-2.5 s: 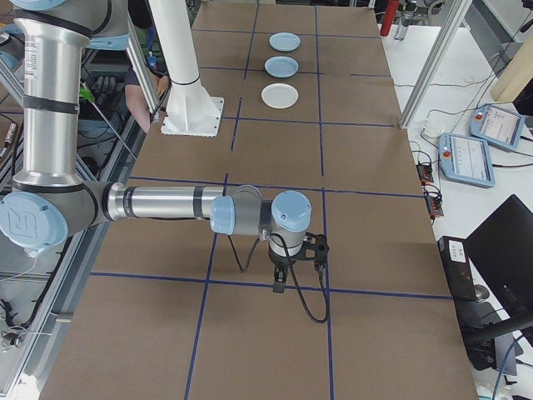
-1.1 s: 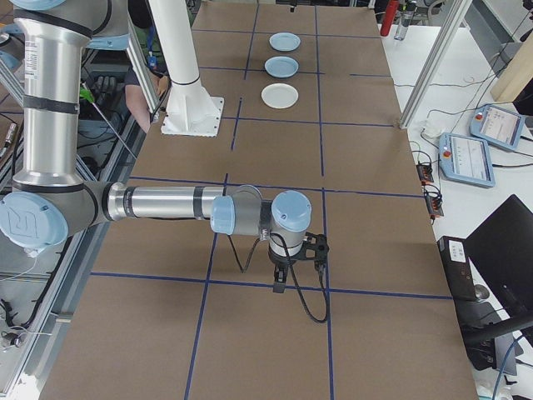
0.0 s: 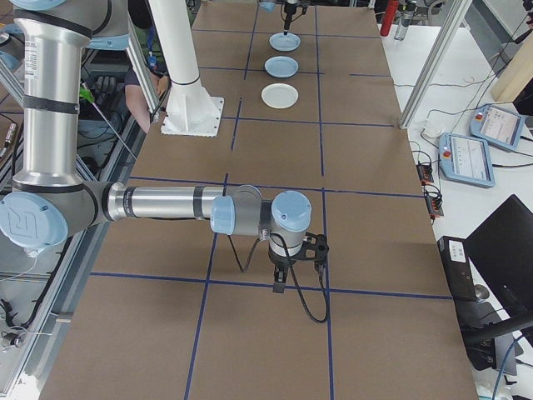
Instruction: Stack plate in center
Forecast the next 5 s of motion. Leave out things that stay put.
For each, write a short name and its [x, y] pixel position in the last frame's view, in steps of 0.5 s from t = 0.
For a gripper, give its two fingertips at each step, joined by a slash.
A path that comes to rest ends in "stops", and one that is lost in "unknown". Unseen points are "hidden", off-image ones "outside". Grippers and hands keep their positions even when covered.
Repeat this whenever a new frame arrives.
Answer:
light blue plate: [285, 42] [285, 42] [285, 41] [285, 41] [284, 43] [284, 48] [283, 52] [282, 57] [282, 62] stops
right gripper: [286, 36]/[286, 33] [286, 36]/[286, 34] [286, 35]/[286, 33] [287, 34]/[287, 32] [287, 35]/[287, 34] [285, 40]/[285, 38] [283, 44]/[283, 43] [282, 48]/[282, 46] [281, 51]/[281, 48] [281, 53]/[281, 50] [284, 56]/[284, 53]

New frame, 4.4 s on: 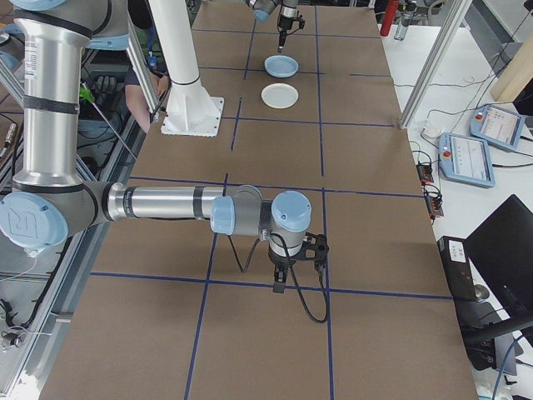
white plate: [280, 96] [280, 96] [280, 96] [280, 96] [280, 96] [280, 96] [279, 92] [280, 82] [283, 70] [286, 58] [284, 61]
right gripper: [280, 53]/[280, 49] [283, 56]/[283, 52] [285, 60]/[285, 56] [281, 76]/[281, 72] [278, 85]/[278, 82] [275, 86]/[276, 84] [275, 82]/[276, 80] [279, 72]/[279, 70] [283, 61]/[283, 59] [286, 49]/[287, 47] [286, 49]/[287, 46]

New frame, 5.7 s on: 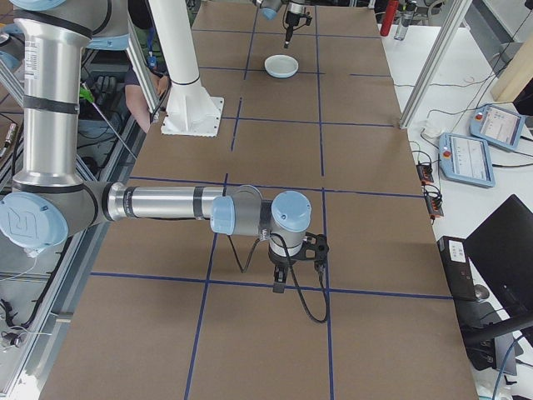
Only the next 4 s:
right gripper: [286, 48]/[286, 45] [294, 37]/[294, 34] outside outside outside outside outside outside outside

